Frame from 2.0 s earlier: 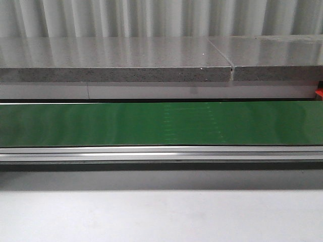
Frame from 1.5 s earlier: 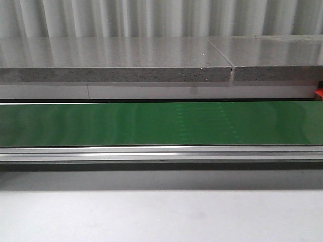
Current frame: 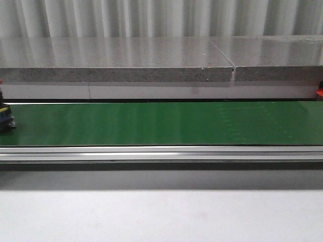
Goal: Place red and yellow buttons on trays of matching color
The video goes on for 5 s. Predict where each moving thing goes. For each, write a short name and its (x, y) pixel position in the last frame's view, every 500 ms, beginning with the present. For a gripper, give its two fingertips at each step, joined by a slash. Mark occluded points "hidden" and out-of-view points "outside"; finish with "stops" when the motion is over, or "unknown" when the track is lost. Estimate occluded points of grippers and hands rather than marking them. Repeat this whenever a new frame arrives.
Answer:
red push button: (3, 107) (11, 106) (26, 105) (42, 105) (58, 105) (74, 105) (91, 105) (109, 105) (126, 105) (143, 105) (159, 105)
yellow push button: hidden hidden hidden hidden hidden hidden hidden hidden hidden (2, 110) (8, 106)

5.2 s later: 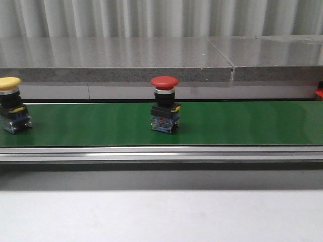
red push button: (166, 104) (180, 104) (197, 104) (215, 104) (232, 103) (248, 102) hidden hidden hidden hidden hidden
yellow push button: (12, 105) (25, 105) (41, 105) (59, 105) (77, 104) (94, 104) (110, 104) (126, 104) (142, 104) (157, 104) (174, 104)
robot's right gripper: outside outside outside (273, 82)/(305, 82) (238, 95)/(267, 93) (243, 99)/(259, 98) (321, 23)/outside outside outside outside outside

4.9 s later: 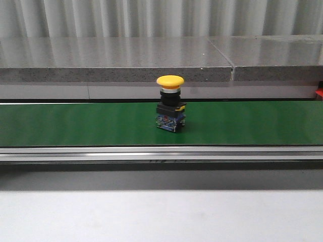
yellow push button: (171, 104) (189, 103) (205, 103) (220, 103) (237, 103) (253, 103) (270, 102) (282, 102) (307, 85) hidden hidden
robot's right gripper: outside outside outside outside outside (283, 104)/(309, 95) (276, 95)/(302, 86) (281, 91)/(297, 85) (308, 70)/outside outside outside

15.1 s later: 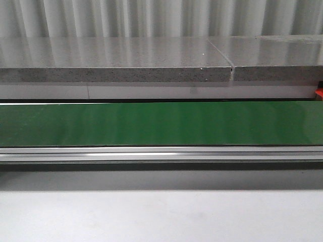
red push button: hidden hidden hidden hidden hidden (4, 106) (13, 106) (28, 106) (44, 106) (60, 106) (77, 105)

